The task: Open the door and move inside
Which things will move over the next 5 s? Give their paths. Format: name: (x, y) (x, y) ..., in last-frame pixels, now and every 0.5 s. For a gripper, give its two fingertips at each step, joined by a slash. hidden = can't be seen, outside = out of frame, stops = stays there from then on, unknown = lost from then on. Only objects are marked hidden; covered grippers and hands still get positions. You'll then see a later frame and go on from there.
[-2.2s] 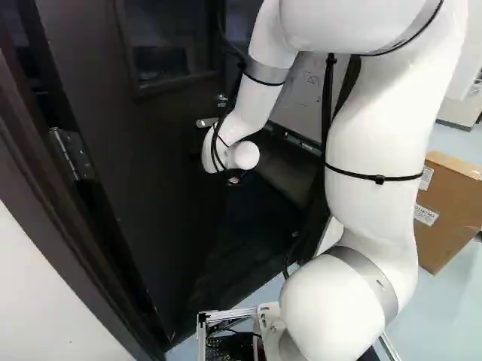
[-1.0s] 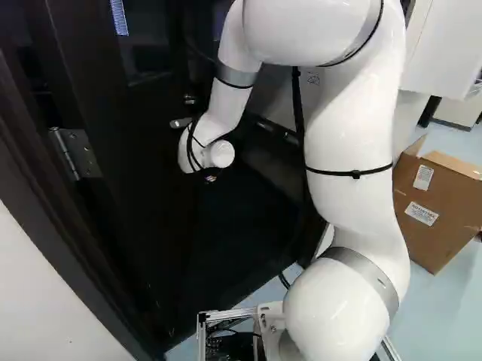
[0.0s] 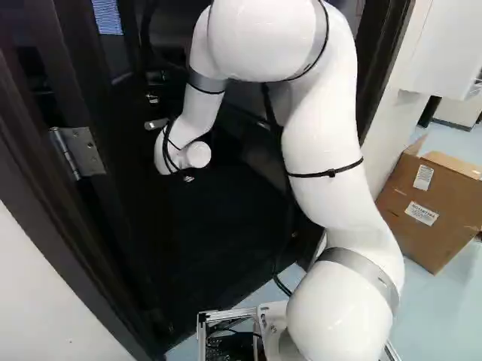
dark wooden door with window: (120, 138) (110, 138) (102, 138) (98, 138) stops
robot's right gripper: (147, 154)/(175, 146) (135, 155)/(164, 146) (128, 156)/(158, 146) (130, 156)/(160, 146) (137, 157)/(167, 148) (146, 159)/(176, 149) (154, 162)/(184, 152) (164, 165)/(194, 155) (176, 166)/(207, 157) (189, 168)/(219, 159) (201, 169)/(232, 161)

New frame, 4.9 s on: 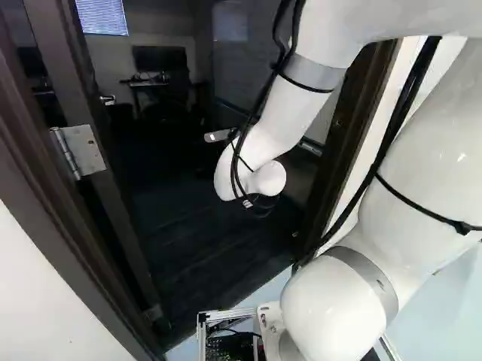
dark wooden door with window: (98, 138) (98, 138) (98, 138) (98, 138) (98, 138) (93, 141) (85, 148) (93, 152) (112, 153) (105, 161) (90, 170)
robot's right gripper: (199, 169)/(230, 161) (212, 171)/(243, 164) (225, 170)/(256, 165) (237, 169)/(268, 165) stops

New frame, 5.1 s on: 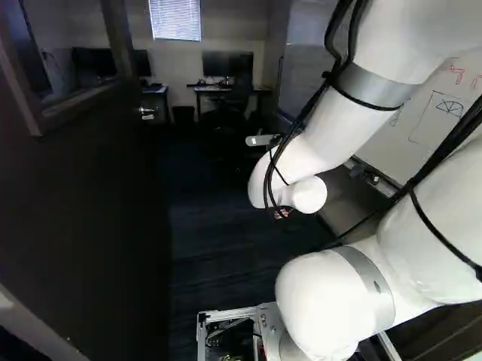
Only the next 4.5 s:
dark wooden door with window: (87, 171) (77, 182) (71, 190) (63, 201) (51, 230) (43, 275) (34, 315) (17, 340) stops

